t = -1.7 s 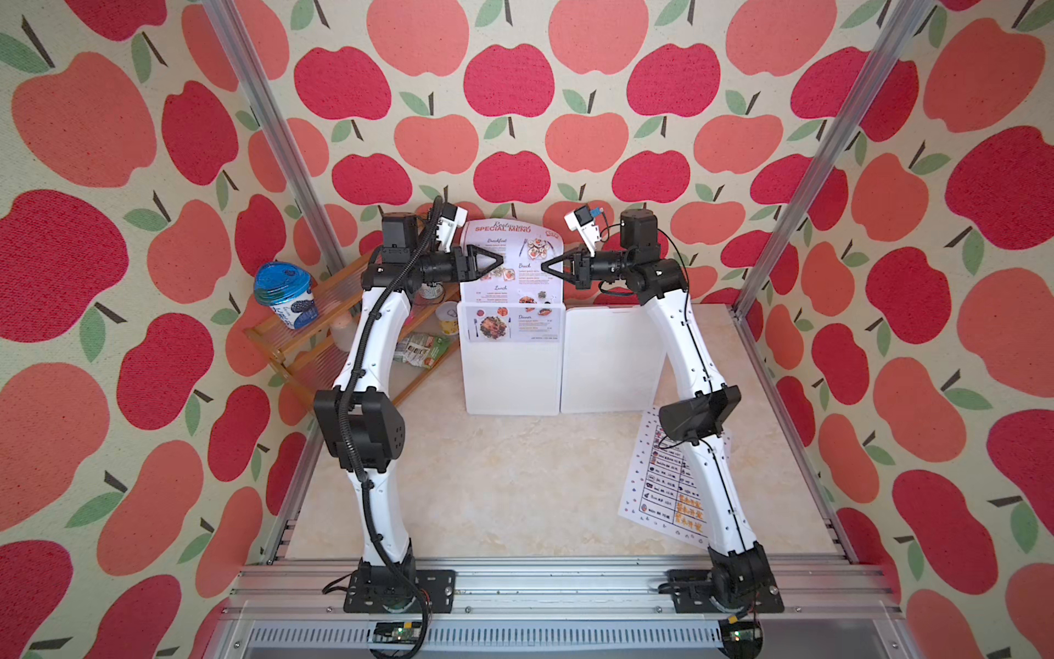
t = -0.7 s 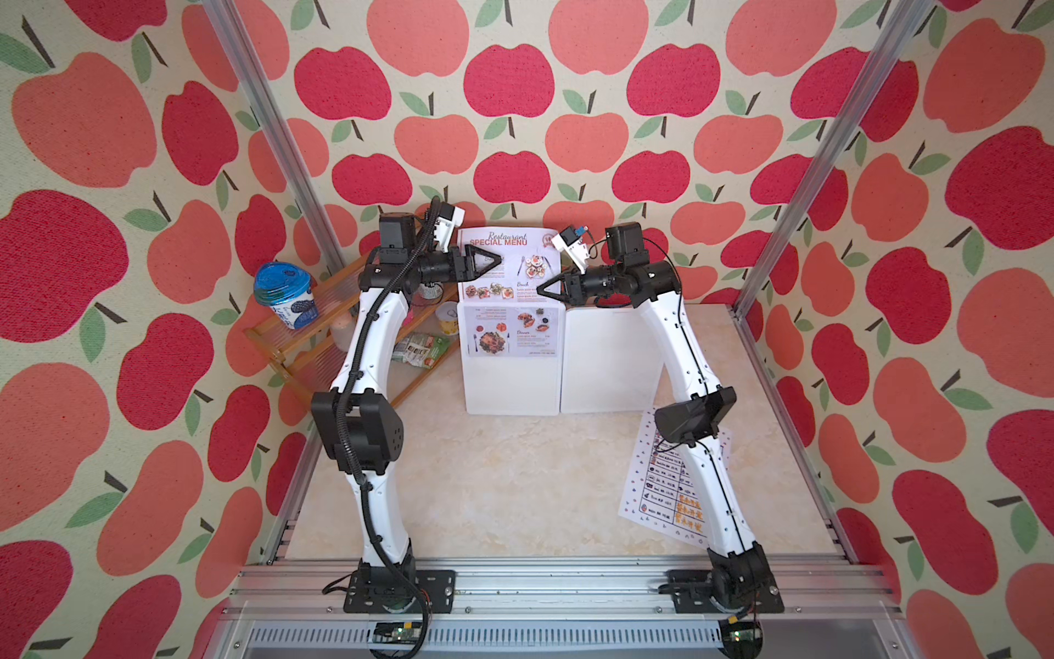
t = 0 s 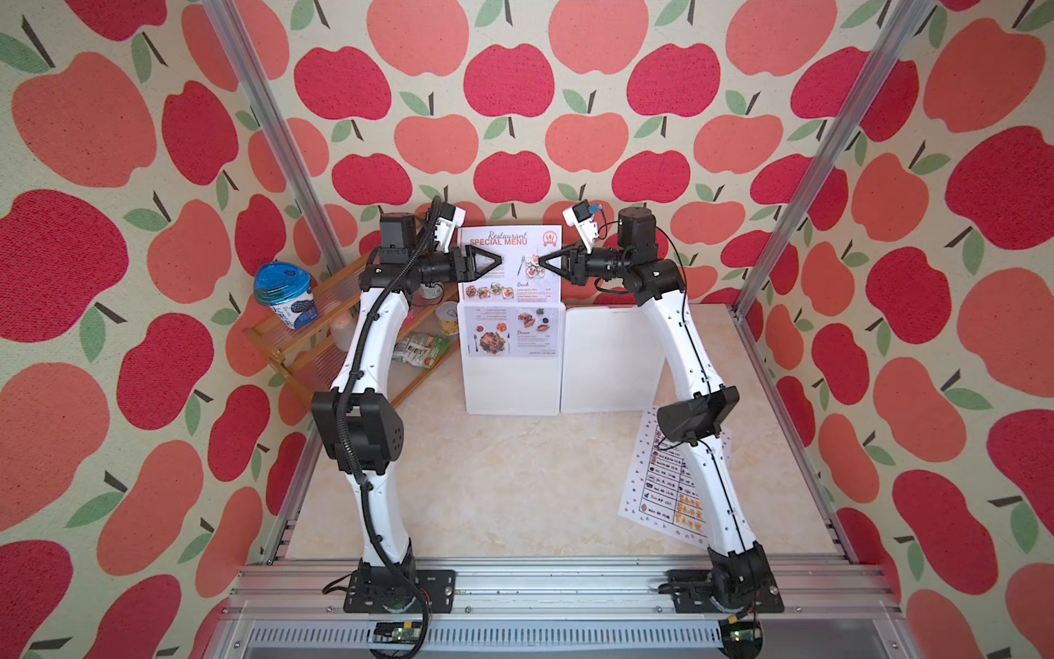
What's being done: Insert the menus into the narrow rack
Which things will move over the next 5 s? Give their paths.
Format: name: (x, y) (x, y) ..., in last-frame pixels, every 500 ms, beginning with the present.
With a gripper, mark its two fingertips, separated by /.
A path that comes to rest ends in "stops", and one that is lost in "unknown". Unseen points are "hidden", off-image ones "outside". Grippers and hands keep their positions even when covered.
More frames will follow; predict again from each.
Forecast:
special menu sheet with food photos: (511, 293) (512, 300) (512, 305) (512, 308) (512, 315) (512, 320) (512, 323) stops
left gripper: (502, 259)/(502, 262) (503, 260)/(503, 263) (504, 263)/(504, 266) (502, 266)/(502, 269) (499, 272)/(499, 275) (499, 274)/(499, 278) stops
right gripper: (537, 260)/(537, 264) (538, 270)/(538, 273) (537, 274)/(537, 278) (536, 273)/(536, 276) (537, 278)/(537, 281) (535, 280)/(535, 283) (534, 281)/(534, 284) (533, 285)/(534, 289) (529, 261)/(536, 274) (525, 244)/(537, 264) (524, 247)/(535, 268)

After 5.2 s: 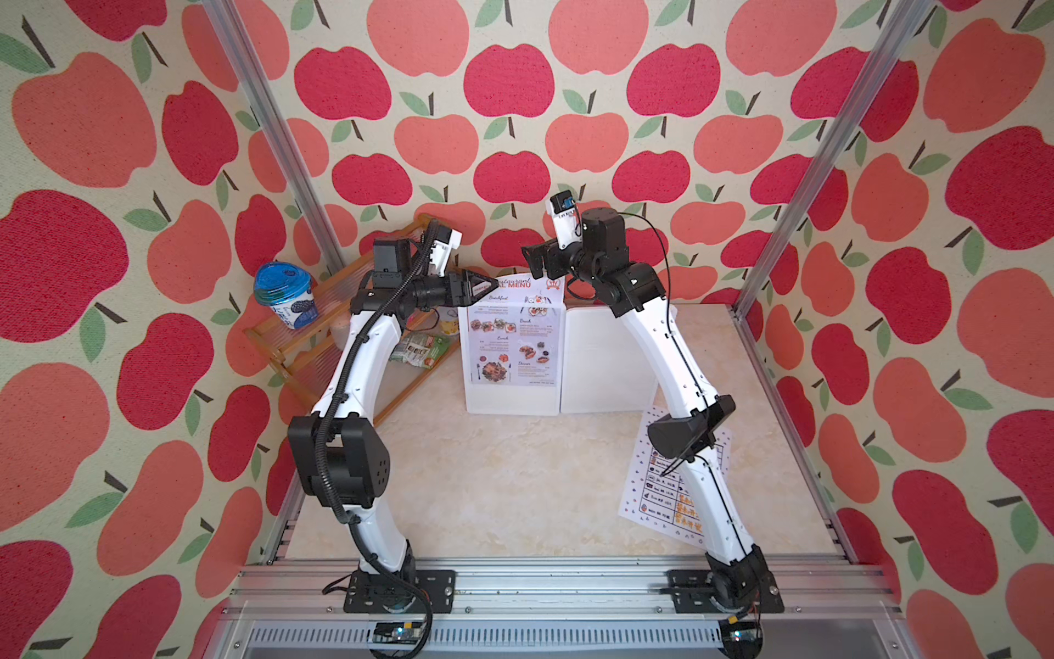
special menu sheet with food photos: (512, 329) (512, 333) (512, 338) (512, 347) (512, 355) stops
left gripper: (499, 282)/(499, 285) (497, 282)/(497, 285) (495, 281)/(495, 284) (490, 278)/(490, 281) (483, 273)/(483, 276) (481, 273)/(481, 276) (532, 302)/(525, 311) (577, 392)/(570, 401) (611, 454)/(605, 462) (633, 461)/(626, 469) (653, 464)/(645, 472)
right gripper: (522, 249)/(534, 270) (520, 257)/(531, 278) (516, 266)/(528, 288) (510, 281)/(523, 303) (508, 290)/(522, 312) (515, 288)/(529, 310) (560, 257)/(571, 283) (652, 349)/(655, 377) (711, 416)/(706, 445) (709, 417)/(702, 444) (707, 419)/(697, 444)

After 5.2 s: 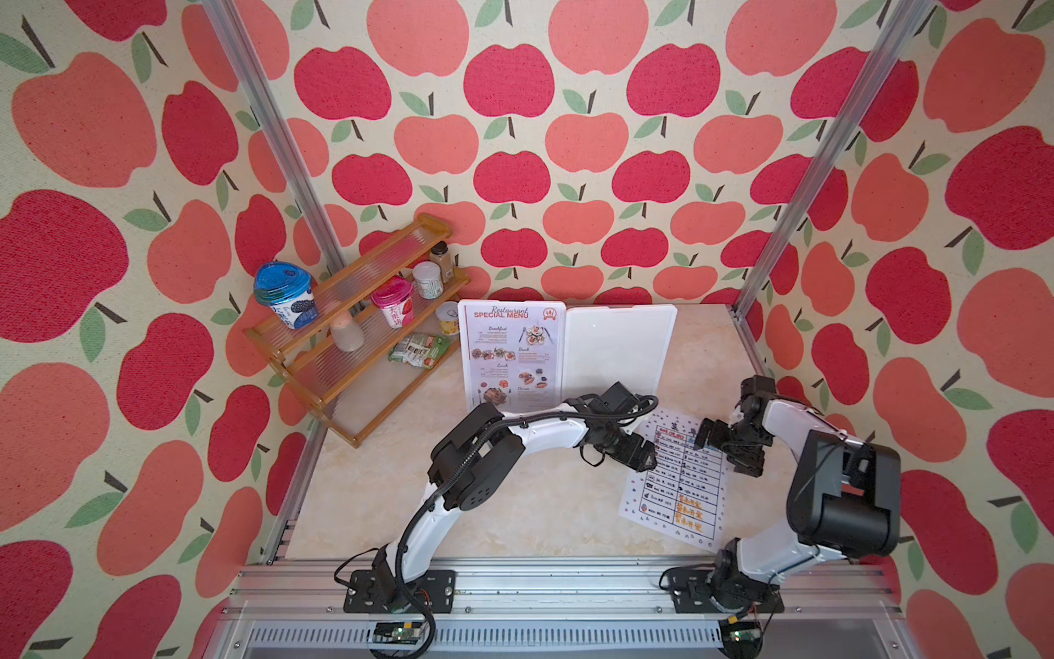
menu sheet with dotted border: (677, 476) (676, 476) (672, 471) (667, 458) (652, 407) (626, 326) (616, 271) (619, 255) stops
left gripper: (657, 460)/(649, 468) (662, 457)/(653, 465) (664, 455)/(656, 464) (640, 452)/(632, 460) (614, 414)/(607, 421) (603, 350)/(601, 355) (594, 300)/(594, 304) (591, 279)/(591, 283) (594, 271)/(594, 276) stops
right gripper: (705, 420)/(695, 445) (697, 419)/(689, 445) (686, 422)/(679, 446) (676, 427)/(672, 440) (651, 384)/(650, 388) (618, 303)/(618, 306) (611, 250)/(611, 254) (615, 238)/(615, 241) stops

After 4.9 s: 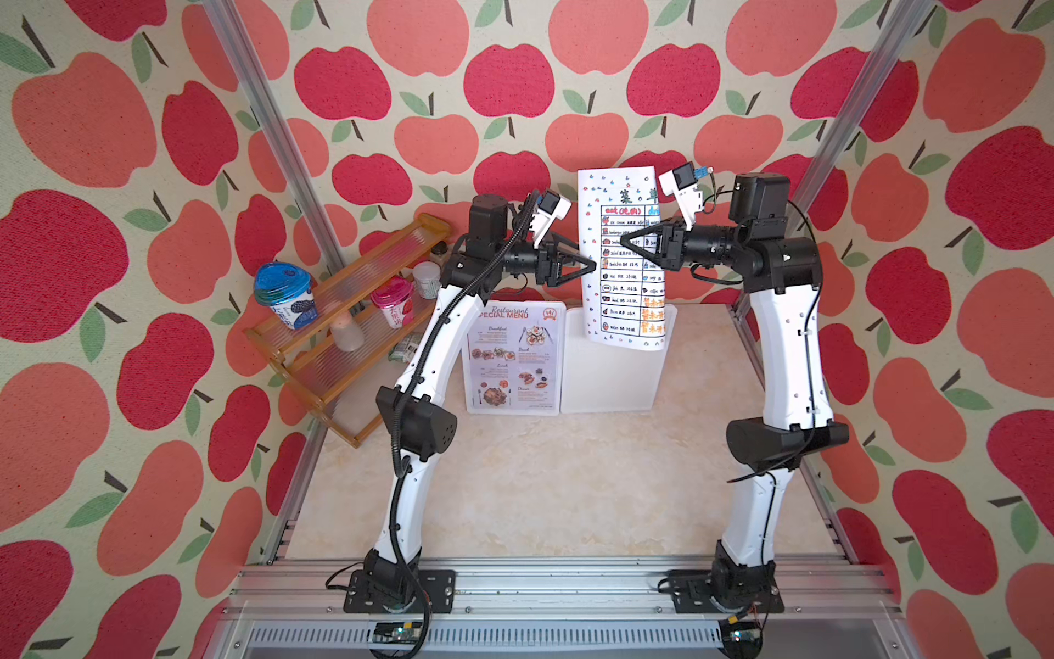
menu sheet with dotted border: (624, 257) (622, 259) (631, 262) (638, 256) (634, 260) (634, 253) (638, 237) (641, 226) (639, 222) (627, 226) (609, 222)
left gripper: (596, 264)/(596, 269) (604, 272)/(604, 275) (619, 275)/(619, 278) (620, 262)/(620, 265) (621, 250)/(621, 254) (618, 240)/(618, 244) (613, 235)/(613, 238) (608, 228)/(608, 232) (603, 229)/(603, 232) (591, 232)/(591, 236) (593, 245)/(593, 249)
right gripper: (619, 237)/(619, 241) (619, 237)/(619, 241) (619, 236)/(619, 239) (637, 253)/(637, 257) (637, 280)/(637, 283) (643, 287)/(643, 290) (652, 281)/(652, 284) (656, 277)/(656, 281) (655, 277)/(655, 280) (657, 272)/(657, 275) (632, 272)/(632, 275)

